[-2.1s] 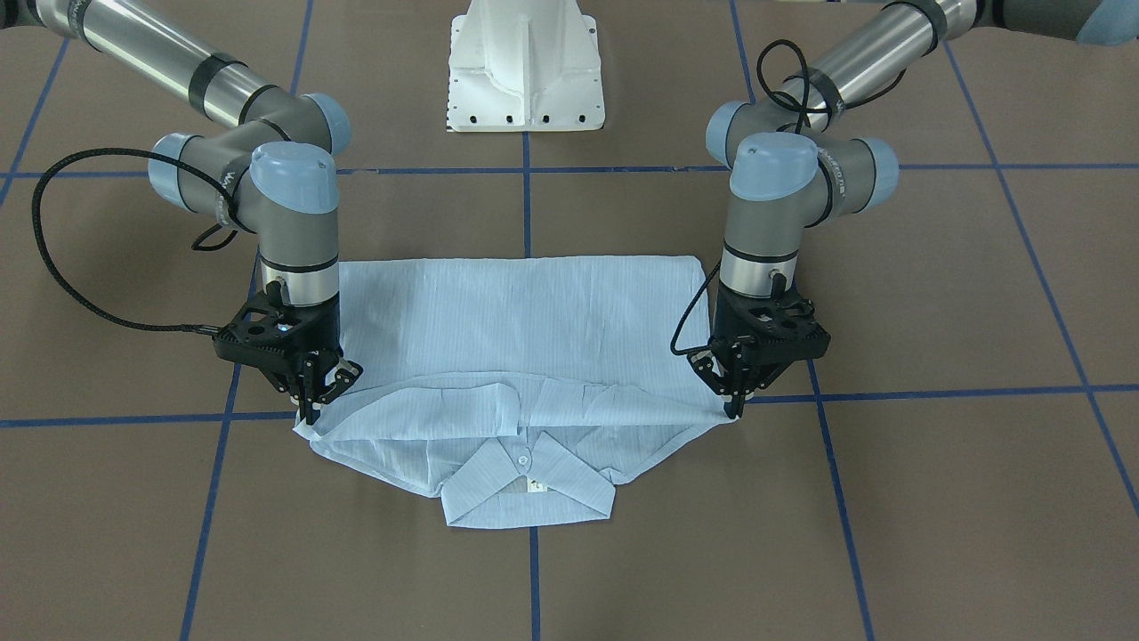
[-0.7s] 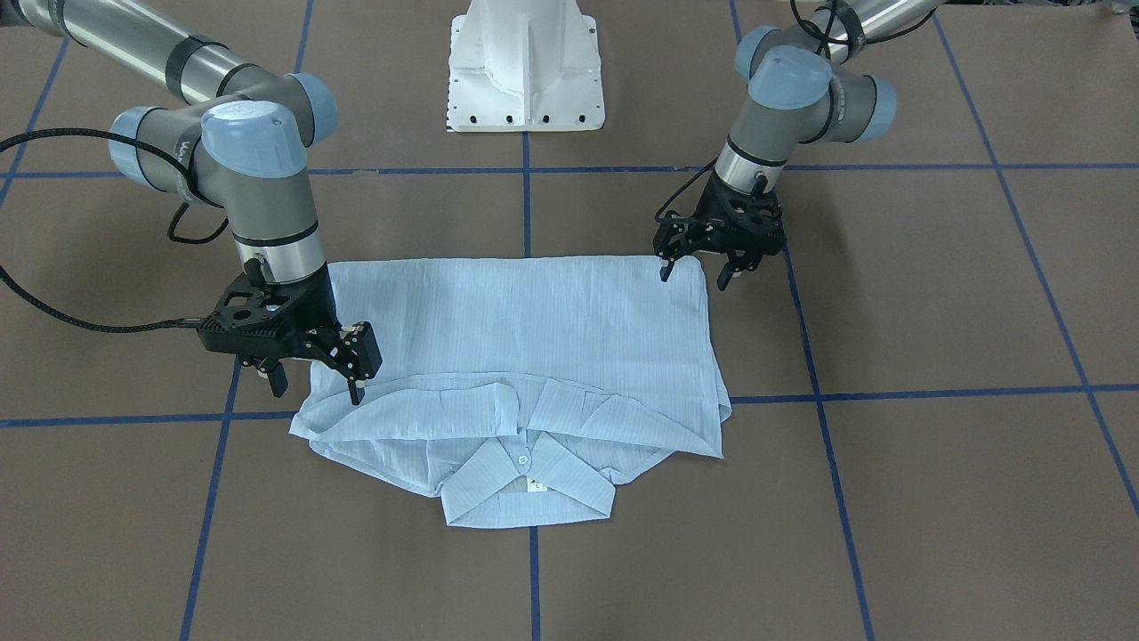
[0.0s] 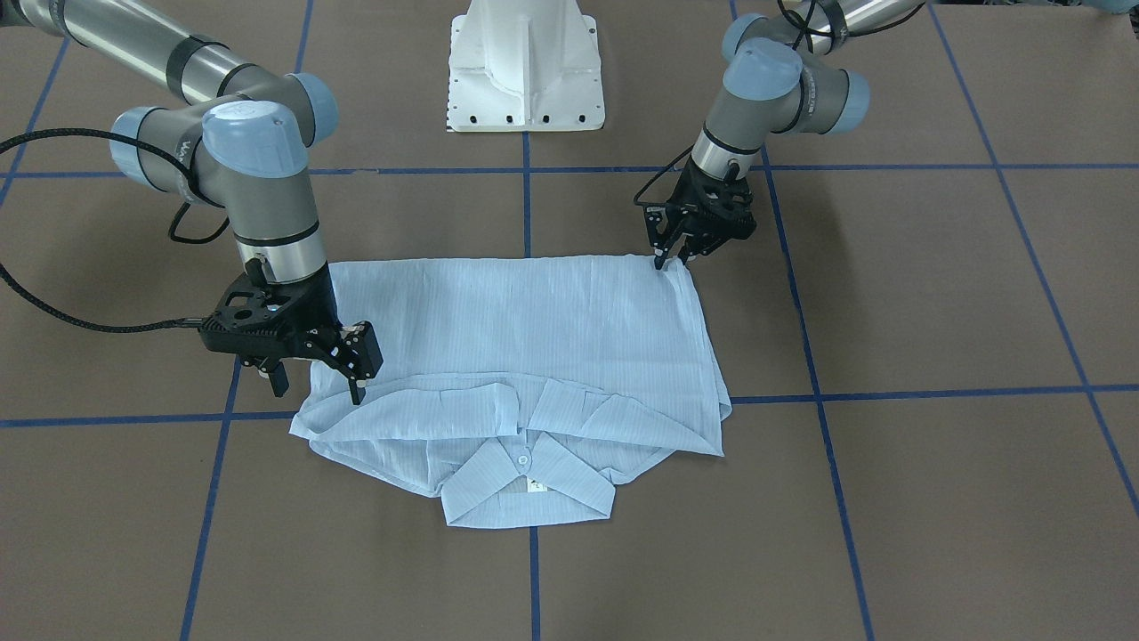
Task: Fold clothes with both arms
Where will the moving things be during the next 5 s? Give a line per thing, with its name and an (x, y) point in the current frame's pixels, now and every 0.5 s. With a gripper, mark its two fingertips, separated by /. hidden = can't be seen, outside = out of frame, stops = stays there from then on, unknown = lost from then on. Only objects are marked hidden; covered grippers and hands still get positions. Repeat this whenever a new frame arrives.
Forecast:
light blue collared shirt: (521, 370) (570, 370) (621, 382) (676, 416) (731, 450) (739, 454) (739, 454) (739, 454) (738, 454) (687, 438) (635, 422)
robot's left gripper: (681, 271)/(652, 266) (695, 272)/(694, 272) (860, 380)/(859, 380) (911, 555)/(911, 555) (954, 594)/(930, 593) (978, 551)/(894, 541) (978, 544)/(894, 534) (978, 543)/(894, 534) (981, 540)/(897, 531) (981, 534)/(897, 524) (975, 519)/(893, 509)
robot's right gripper: (358, 401)/(287, 394) (362, 399)/(291, 392) (392, 378)/(322, 374) (429, 355)/(361, 352) (503, 350)/(438, 344) (575, 393)/(518, 372) (595, 414)/(551, 395) (600, 420)/(561, 404) (598, 423)/(568, 410) (587, 392)/(586, 392) (492, 336)/(491, 335)

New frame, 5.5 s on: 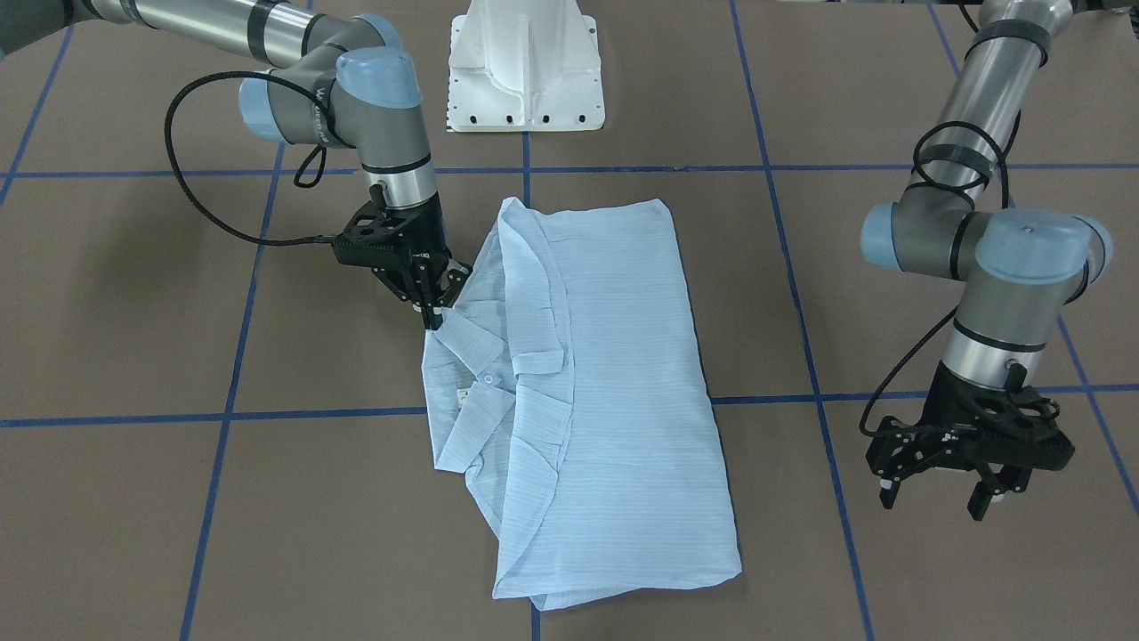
light blue collared shirt: (584, 406) (560, 403) stops
robot's left gripper: (970, 515)/(888, 504) (967, 514)/(885, 502) (964, 512)/(883, 500) (964, 503)/(884, 491) (965, 501)/(885, 489) (964, 501)/(884, 489) (964, 501)/(884, 488) (965, 500)/(884, 488) (964, 499)/(884, 487) (961, 495)/(883, 484) (908, 467)/(836, 455)
robot's right gripper: (435, 329)/(433, 329) (403, 341)/(402, 341) (421, 338)/(392, 336) (512, 291)/(446, 291) (535, 262)/(478, 268) (518, 262)/(482, 269) (515, 261)/(480, 268) (505, 267)/(473, 274) (452, 286)/(437, 289) (364, 281)/(333, 287) (421, 281)/(355, 289)

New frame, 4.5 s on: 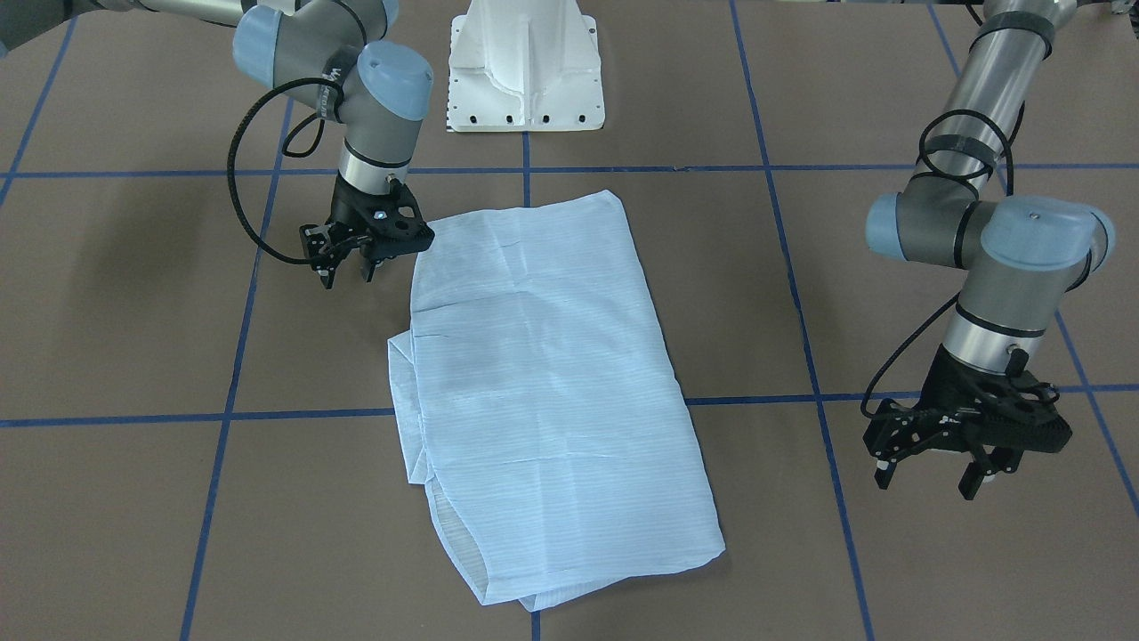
robot's left gripper: (961, 495)/(883, 484) (892, 459)/(822, 446) (713, 307)/(659, 292) (653, 233)/(602, 228) (624, 213)/(588, 213) (622, 214)/(596, 214) (626, 216)/(599, 217) (629, 215)/(600, 216) (625, 215)/(600, 215) (609, 213)/(608, 213) (606, 211)/(606, 211)
robot's right gripper: (365, 280)/(331, 286) (427, 280)/(360, 289) (431, 270)/(369, 281) (402, 271)/(344, 279) (399, 273)/(340, 281) (399, 273)/(341, 281) (400, 273)/(341, 281) (400, 273)/(342, 281) (400, 274)/(341, 282) (405, 272)/(347, 279) (460, 247)/(417, 235)

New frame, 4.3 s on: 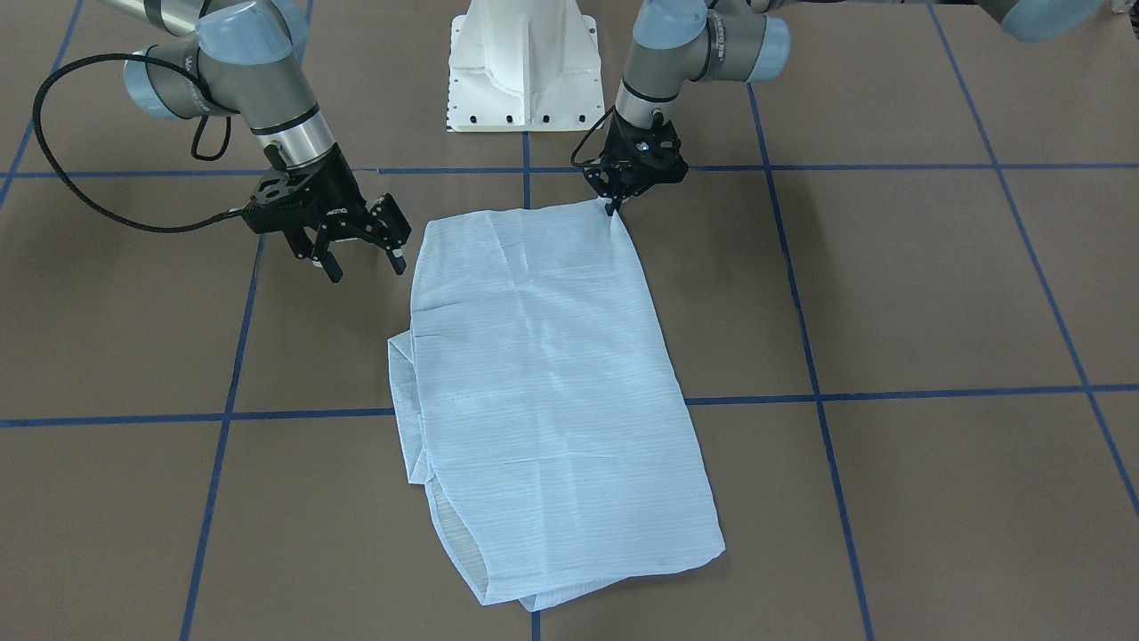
light blue collared shirt: (552, 401) (552, 401) (552, 401) (552, 401) (552, 401) (552, 401) (551, 398) (549, 393) (541, 361) (522, 284) (528, 307)
robot's left gripper: (611, 214)/(610, 214) (607, 211)/(607, 211) (606, 210)/(605, 210) (604, 209)/(604, 209) (603, 208)/(603, 208) (603, 207)/(603, 207) (603, 207)/(602, 207) (600, 203)/(600, 203) (584, 162)/(584, 162) (586, 74)/(586, 74) (597, 130)/(597, 130)
robot's right gripper: (402, 273)/(343, 281) (425, 267)/(372, 264) (486, 224)/(451, 208) (492, 226)/(458, 207) (494, 236)/(461, 217) (487, 242)/(463, 228) (491, 243)/(477, 235) (487, 242)/(487, 242) (475, 185)/(475, 185) (460, 108)/(459, 107) (490, 184)/(489, 184)

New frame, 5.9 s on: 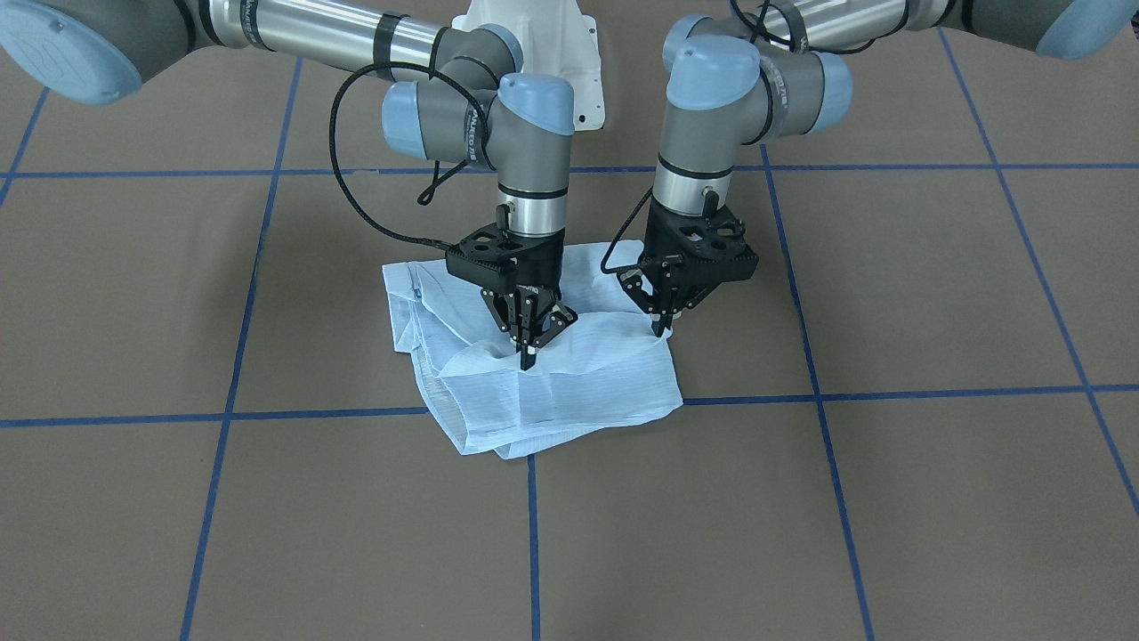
robot's left gripper: (660, 333)/(660, 333) (667, 388)/(667, 388) (677, 397)/(664, 398) (686, 372)/(623, 372) (693, 381)/(632, 383) (734, 457)/(669, 464) (787, 503)/(717, 507) (788, 462)/(718, 459) stops
robot's right gripper: (526, 368)/(525, 368) (522, 398)/(521, 398) (540, 414)/(516, 406) (536, 421)/(470, 406) (483, 413)/(413, 407) (472, 414)/(402, 408) (475, 410)/(406, 404) (513, 411)/(449, 409) (521, 418)/(473, 418) (516, 419)/(474, 420) (517, 425)/(478, 427)

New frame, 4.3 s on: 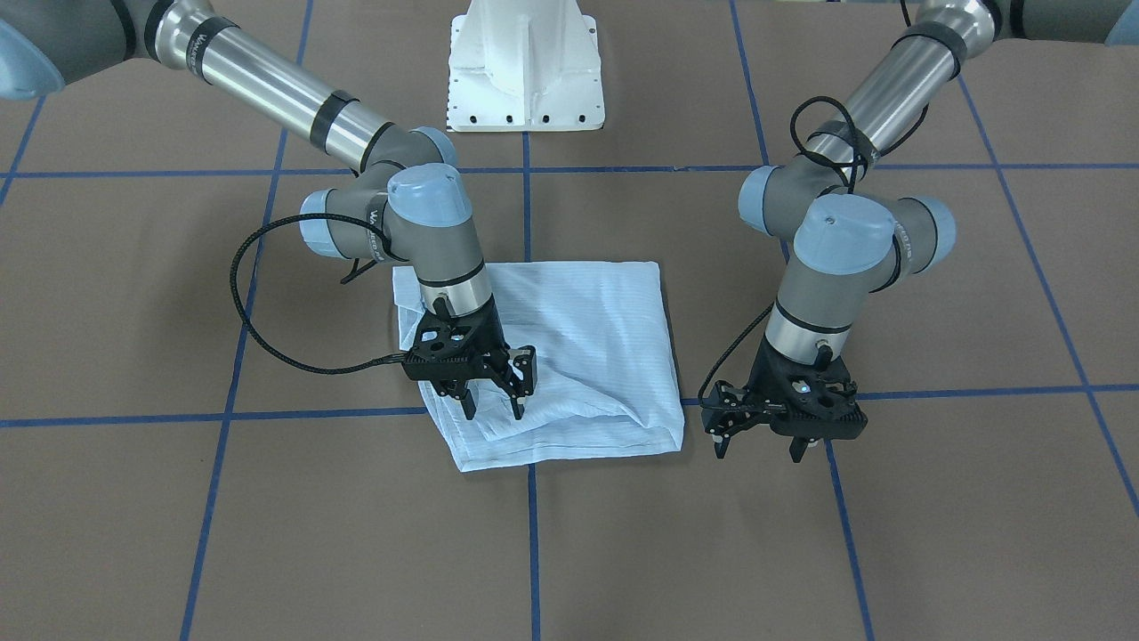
robot's left gripper: (791, 457)/(721, 453) (792, 458)/(723, 453) (792, 458)/(723, 454) (792, 458)/(722, 453) (789, 456)/(719, 451) (788, 455)/(718, 450) (788, 455)/(718, 450) (787, 455)/(717, 450) (785, 454)/(716, 450) (783, 445)/(713, 439) (829, 343)/(754, 330)
robot's right gripper: (519, 417)/(475, 417) (514, 423)/(474, 425) (517, 428)/(478, 430) (510, 437)/(471, 439) (518, 442)/(483, 443) (511, 442)/(483, 443) (504, 443)/(485, 444) (488, 449)/(488, 449) (460, 464)/(459, 464) (491, 462)/(443, 465) (398, 443)/(316, 444)

